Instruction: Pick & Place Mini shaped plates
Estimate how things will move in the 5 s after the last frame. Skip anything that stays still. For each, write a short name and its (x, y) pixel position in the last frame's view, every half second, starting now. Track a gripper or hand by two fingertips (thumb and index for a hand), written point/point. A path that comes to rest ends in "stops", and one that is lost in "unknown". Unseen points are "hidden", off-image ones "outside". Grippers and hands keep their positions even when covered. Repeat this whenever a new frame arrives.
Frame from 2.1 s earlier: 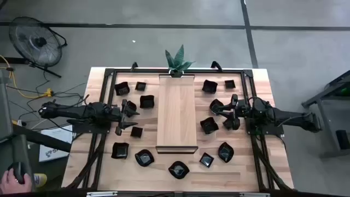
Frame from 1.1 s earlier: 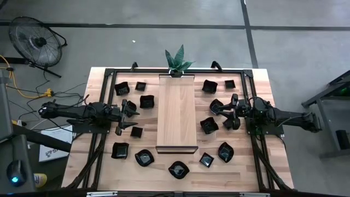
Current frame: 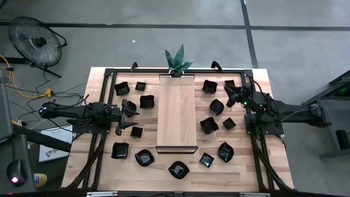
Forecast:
robot's right gripper: (224, 86)/(226, 85) (220, 78)/(224, 78) (218, 84)/(222, 85) (215, 88)/(218, 88) (214, 87)/(218, 88) (215, 88)/(219, 88) (214, 87)/(218, 88) stops

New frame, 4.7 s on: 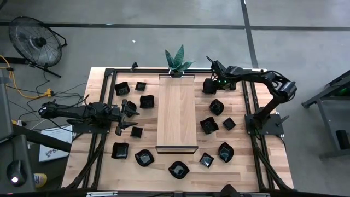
black wavy square bowl: (210, 87) (211, 88) (215, 85) (214, 85) (207, 85) (201, 81) (184, 84) (179, 89) stops
robot's right gripper: (215, 89)/(215, 89) (217, 87)/(217, 87) (222, 84)/(222, 84) (220, 85)/(220, 85) (213, 86)/(213, 86) (208, 78)/(208, 78) (190, 82)/(190, 82) (186, 89)/(186, 89) (185, 87)/(185, 87) (184, 88)/(186, 88) (192, 87)/(194, 86)

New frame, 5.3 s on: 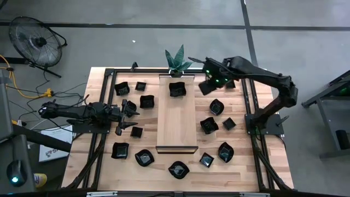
hand on the right: outside outside outside outside outside (234, 196)/(243, 192) (234, 193)/(242, 183) (233, 190)/(240, 179) stops
robot's right gripper: (210, 87)/(212, 86) (215, 90)/(217, 89) (219, 106)/(221, 104) (220, 101)/(222, 99) (224, 92)/(226, 91) (224, 88)/(226, 88) (223, 86)/(227, 85) (224, 86)/(228, 85) (225, 86)/(227, 85) stops

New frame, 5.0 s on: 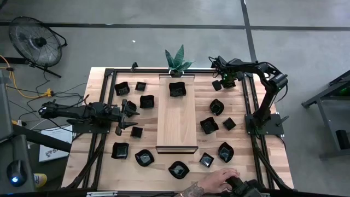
small black square plate: (230, 83) (230, 83) (229, 84) (229, 84) hidden hidden hidden hidden (180, 108) stops
robot's right gripper: (226, 87)/(226, 87) (225, 87)/(225, 86) (226, 84)/(226, 84) (221, 95)/(222, 95) (207, 108)/(207, 108) (196, 108)/(196, 108) (184, 111)/(184, 110) (182, 112)/(182, 111) (181, 112)/(181, 111) (181, 115)/(181, 114) (182, 116)/(182, 112)

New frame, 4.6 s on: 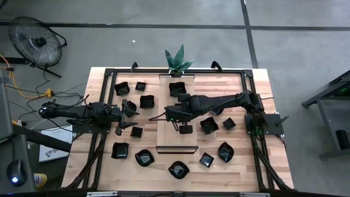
robot's right gripper: (181, 116)/(181, 114) (183, 116)/(183, 112) (196, 114)/(197, 109) (207, 122)/(210, 118) (222, 129)/(225, 126) (224, 130)/(227, 127) stops

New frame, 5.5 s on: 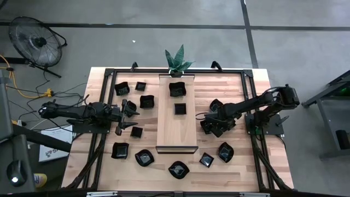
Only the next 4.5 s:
small black square plate: (229, 124) (229, 124) (230, 124) hidden hidden hidden hidden hidden hidden (180, 107)
robot's right gripper: (225, 128)/(227, 125) (226, 126)/(226, 126) (226, 127)/(227, 127) (228, 124)/(228, 124) (229, 118)/(230, 118) (217, 121)/(217, 121) (205, 123)/(205, 123) (189, 117)/(189, 117) (184, 112)/(184, 112) (182, 110)/(182, 110)

